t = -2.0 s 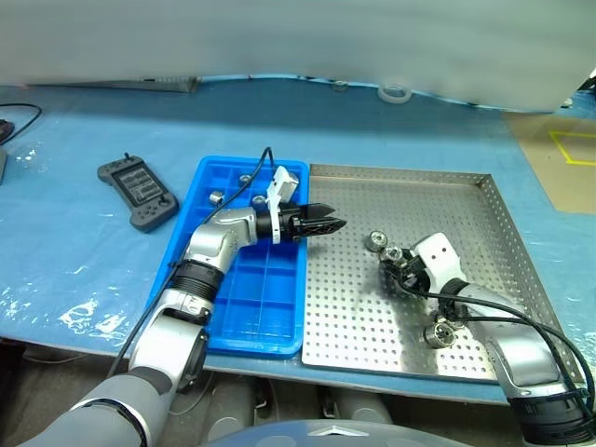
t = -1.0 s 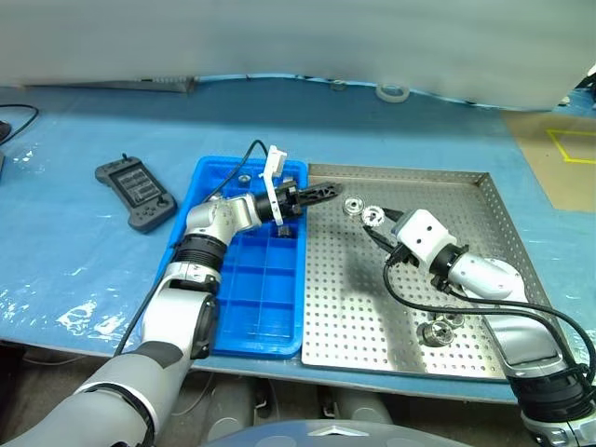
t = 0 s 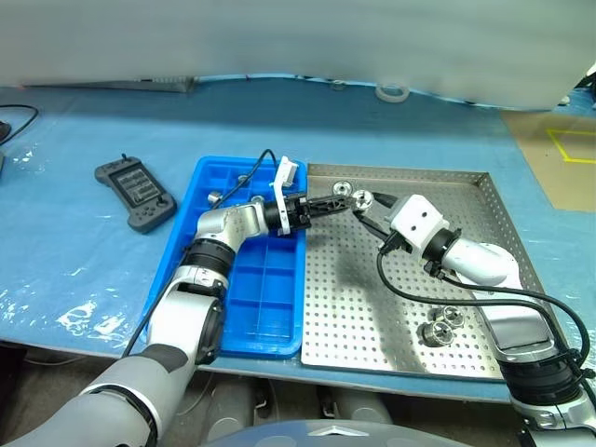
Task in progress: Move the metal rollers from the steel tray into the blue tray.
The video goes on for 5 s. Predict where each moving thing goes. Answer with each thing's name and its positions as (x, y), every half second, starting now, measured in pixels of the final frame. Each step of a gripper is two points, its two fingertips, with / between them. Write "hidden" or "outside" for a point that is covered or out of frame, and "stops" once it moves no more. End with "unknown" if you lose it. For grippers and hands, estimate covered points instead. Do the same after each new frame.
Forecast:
metal roller: (342, 190) (341, 188) (337, 192) (335, 191) (332, 189) (334, 186) (352, 175) (354, 165) (339, 163) stops
metal roller: (361, 200) (360, 198) (356, 200) (353, 198) (350, 196) (352, 192) (370, 182) (372, 173) (359, 171) stops
left gripper: (355, 200)/(347, 203) (350, 187)/(344, 191) (349, 183)/(343, 189) (348, 179)/(341, 187) (346, 177)/(339, 185) (337, 174)/(332, 181) (313, 163)/(307, 169) (321, 144)/(315, 152) (334, 149)/(329, 161) (335, 149)/(330, 163) (342, 154)/(336, 167)
right gripper: (353, 211)/(372, 193) (352, 210)/(371, 191) (347, 210)/(366, 193) (345, 208)/(363, 192) (342, 206)/(360, 190) (344, 202)/(362, 188) (360, 193)/(381, 180) (361, 184)/(383, 171) (348, 182)/(370, 168) stops

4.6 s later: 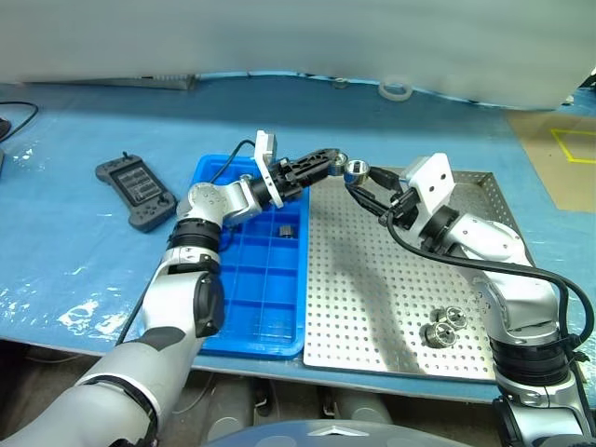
metal roller: (337, 164) (338, 163) (339, 164) (339, 170) (331, 168) (289, 142) (272, 156) (253, 238) (257, 249) (261, 242) (254, 248)
metal roller: (356, 172) (357, 173) (357, 174) (357, 180) (346, 188) (292, 200) (288, 202) (300, 201) (302, 202) (299, 203) (294, 202)
left gripper: (340, 151)/(333, 166) (343, 154)/(336, 167) (345, 159)/(339, 169) (345, 165)/(340, 174) (337, 165)/(331, 171) (296, 143)/(287, 139) (281, 157)/(273, 150) (260, 245)/(254, 229) (262, 256)/(257, 240) (262, 227)/(255, 213) (256, 174)/(249, 160)
right gripper: (346, 184)/(367, 169) (346, 184)/(368, 169) (346, 186)/(368, 170) (346, 191)/(367, 176) (352, 197)/(371, 182) (364, 193)/(379, 184) (359, 191)/(372, 182) (340, 207)/(353, 195) (337, 212)/(348, 200) (337, 214)/(347, 202) (346, 233)/(354, 220)

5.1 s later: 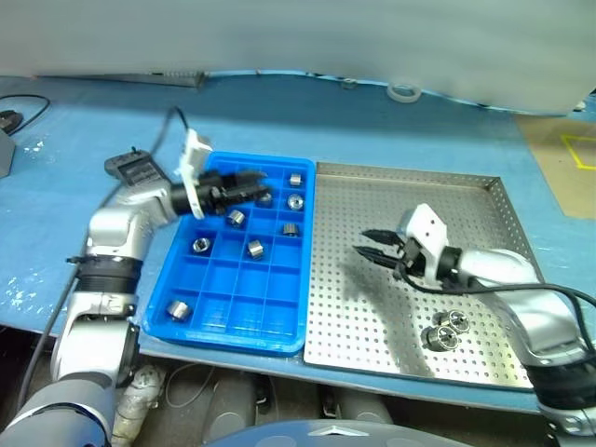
metal roller: (295, 202) (289, 202) (279, 202) (276, 203) hidden hidden hidden (270, 204) hidden hidden hidden
metal roller: (442, 338) (434, 332) (426, 325) (433, 319) (442, 318) (442, 316) (437, 310) (435, 307) (444, 316) (446, 317) (425, 303)
metal roller: (455, 322) (443, 315) (434, 307) (442, 303) hidden hidden hidden (441, 290) (451, 298) (453, 300) (433, 288)
left gripper: (271, 190)/(266, 174) (306, 239)/(304, 220) (337, 269)/(336, 247) (347, 268)/(343, 247) (348, 264)/(342, 244) (347, 262)/(342, 241) (349, 260)/(343, 239) stops
right gripper: (353, 247)/(360, 233) (394, 289)/(402, 274) (425, 317)/(435, 301) (441, 317)/(455, 303) (426, 300)/(440, 288) (423, 294)/(436, 283) (444, 306)/(456, 294) (459, 319)/(471, 306) (470, 323)/(481, 310) (475, 321)/(486, 307) (442, 310)/(453, 296)

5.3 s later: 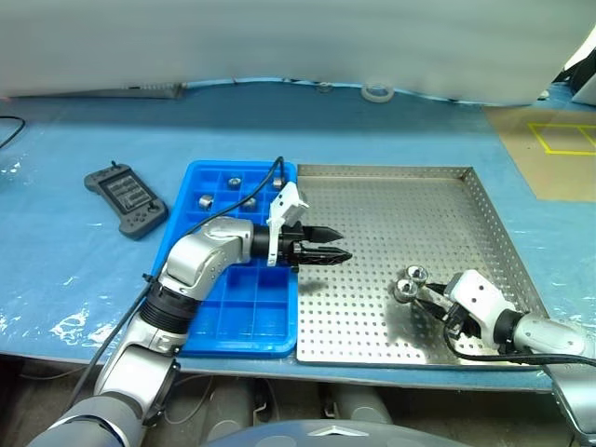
metal roller: (405, 291) (386, 277) (383, 275) (386, 277) (385, 275) (384, 269) (379, 260) (361, 232) (357, 226) (352, 220) (349, 216)
metal roller: (414, 277) (395, 264) (392, 261) (396, 263) (396, 261) (394, 256) (390, 250) (376, 235) (372, 227) (369, 220) (367, 215)
left gripper: (353, 255)/(345, 237) (348, 253)/(339, 236) (346, 249)/(337, 233) (348, 244)/(339, 231) (341, 238)/(331, 224) (339, 236)/(328, 223) (343, 232)/(332, 221) (354, 220)/(343, 213) (362, 218)/(352, 214) (371, 215)/(361, 215) (375, 214)/(366, 217)
right gripper: (413, 298)/(424, 284) (395, 284)/(406, 271) (419, 285)/(426, 264) (402, 291)/(400, 245) (391, 283)/(377, 247) (392, 272)/(375, 250) (389, 264)/(377, 243) (370, 244)/(370, 222) (365, 237)/(365, 214) (360, 230)/(361, 207) (358, 226)/(359, 202)

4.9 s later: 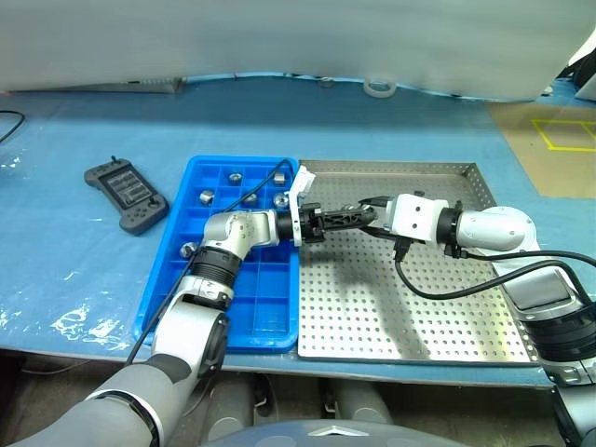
metal roller: (349, 215) (349, 217) (346, 217) (299, 186) (270, 221) (240, 266) (224, 283) (222, 280) (221, 275) (217, 274) (224, 275)
metal roller: (367, 215) (369, 214) (367, 213) (378, 232) (375, 235) (368, 240) (363, 242) (360, 242) (354, 242) (334, 240) (309, 249)
left gripper: (376, 215)/(367, 217) (372, 211)/(364, 215) (366, 211)/(359, 216) (313, 187)/(305, 185) (285, 226)/(280, 217) (253, 275)/(252, 260) (237, 293)/(235, 272) (235, 286)/(228, 259) (242, 274)/(232, 246) (265, 254)/(258, 228) (245, 267)/(235, 242)
right gripper: (358, 226)/(359, 202) (358, 224)/(360, 201) (355, 223)/(359, 200) (369, 238)/(377, 219) (365, 241)/(374, 222) (358, 246)/(365, 227) (353, 249)/(360, 229) (350, 249)/(356, 229) (345, 249)/(350, 229) (326, 251)/(329, 227) (303, 259)/(303, 235)

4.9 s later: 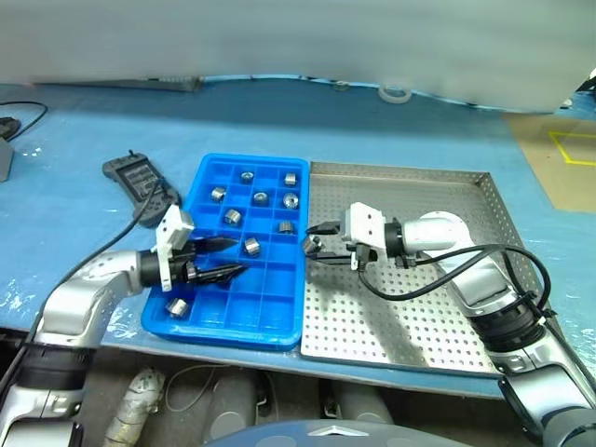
metal roller: (251, 247) (259, 245) (266, 243) (261, 244) (253, 246) (241, 249) (243, 248) (250, 246) (251, 246) (249, 247) (246, 248)
metal roller: (291, 200) (299, 201) (308, 201) (302, 201) (294, 201) (279, 201) (281, 201) (290, 201) (291, 201) (289, 201) (285, 201)
metal roller: (223, 276) (230, 271) (237, 267) (231, 269) (224, 271) (212, 277) (214, 276) (221, 273) (222, 272) (220, 273) (217, 274)
metal roller: (312, 245) (299, 265) (286, 285) (285, 281) (285, 277) (274, 278) (276, 278) stops
left gripper: (248, 266)/(238, 241) (235, 269)/(223, 245) (223, 272)/(209, 249) (244, 254)/(230, 233) (264, 226)/(250, 209) (281, 213)/(270, 193) (273, 214)/(262, 195) (261, 214)/(248, 195) (273, 209)/(257, 190) (290, 200)/(270, 182) (293, 200)/(275, 181)
right gripper: (305, 255)/(305, 231) (293, 276)/(291, 252) (280, 296)/(277, 273) (305, 264)/(312, 240) (335, 224)/(355, 202) (346, 227)/(370, 208) (346, 224)/(369, 205) (343, 226)/(367, 207) (347, 232)/(371, 214) (356, 235)/(382, 218) (360, 227)/(387, 210)

